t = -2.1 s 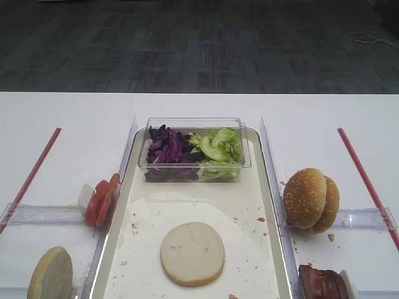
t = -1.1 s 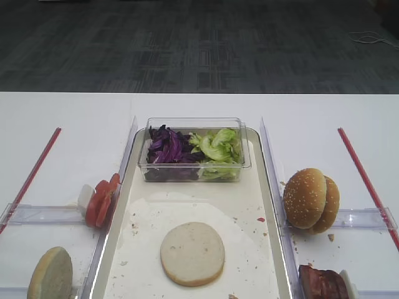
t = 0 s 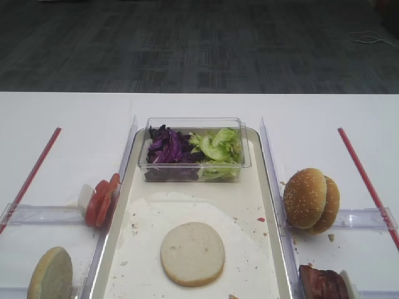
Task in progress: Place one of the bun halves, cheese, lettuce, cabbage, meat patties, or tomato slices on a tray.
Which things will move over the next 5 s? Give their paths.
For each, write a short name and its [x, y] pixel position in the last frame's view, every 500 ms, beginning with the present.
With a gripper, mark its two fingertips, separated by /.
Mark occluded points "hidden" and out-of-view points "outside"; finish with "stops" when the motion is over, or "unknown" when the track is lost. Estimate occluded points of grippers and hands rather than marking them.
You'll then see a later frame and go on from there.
robot's right gripper: outside outside [345, 54]/[375, 57] [325, 60]/[352, 62] [310, 62]/[337, 65] [236, 90]/[262, 90] [195, 119]/[220, 118] [196, 136]/[220, 134] [194, 140]/[217, 139] [194, 145]/[217, 143] [195, 146]/[217, 144]

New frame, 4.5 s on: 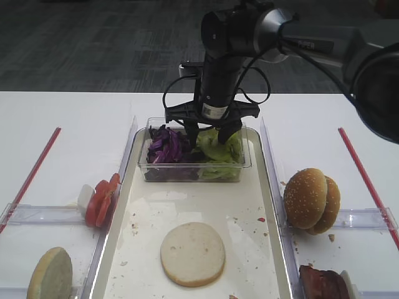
green lettuce leaf: [215, 148] [215, 149] [216, 149] [216, 148] [216, 144] [214, 140] [211, 128] [209, 140] [208, 186] [207, 213] [205, 233]
robot's right gripper: [194, 145]/[217, 143] [195, 146]/[217, 144] [197, 156]/[219, 153] [205, 158]/[216, 156] [206, 146]/[208, 146] [204, 139]/[205, 139] [197, 124]/[199, 124] [197, 133]/[198, 133] [193, 191]/[194, 190] [177, 213]/[178, 213] [186, 238]/[187, 237]

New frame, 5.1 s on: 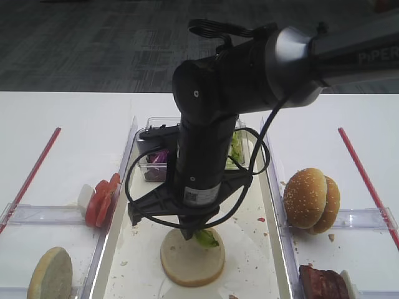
green lettuce leaf: [204, 237] [201, 247] [200, 252] [195, 254] [186, 256] [184, 253] stops
robot's right gripper: [184, 236]/[185, 236] [181, 235]/[182, 235] [182, 250]/[183, 250] [176, 254]/[192, 249] [168, 257]/[203, 245] [162, 236]/[198, 224] [151, 209]/[188, 198] [139, 194]/[177, 184] [145, 157]/[180, 148] [197, 106]/[229, 103] [263, 83]/[295, 84]

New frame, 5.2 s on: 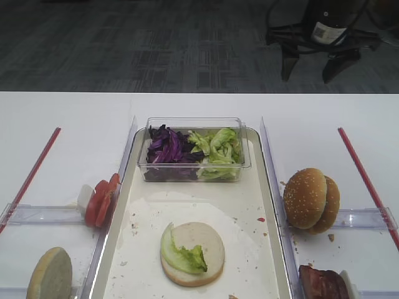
robot's right gripper: [288, 78]/[319, 79] [312, 75]/[344, 75] [317, 76]/[350, 76] [371, 68]/outside outside outside stops

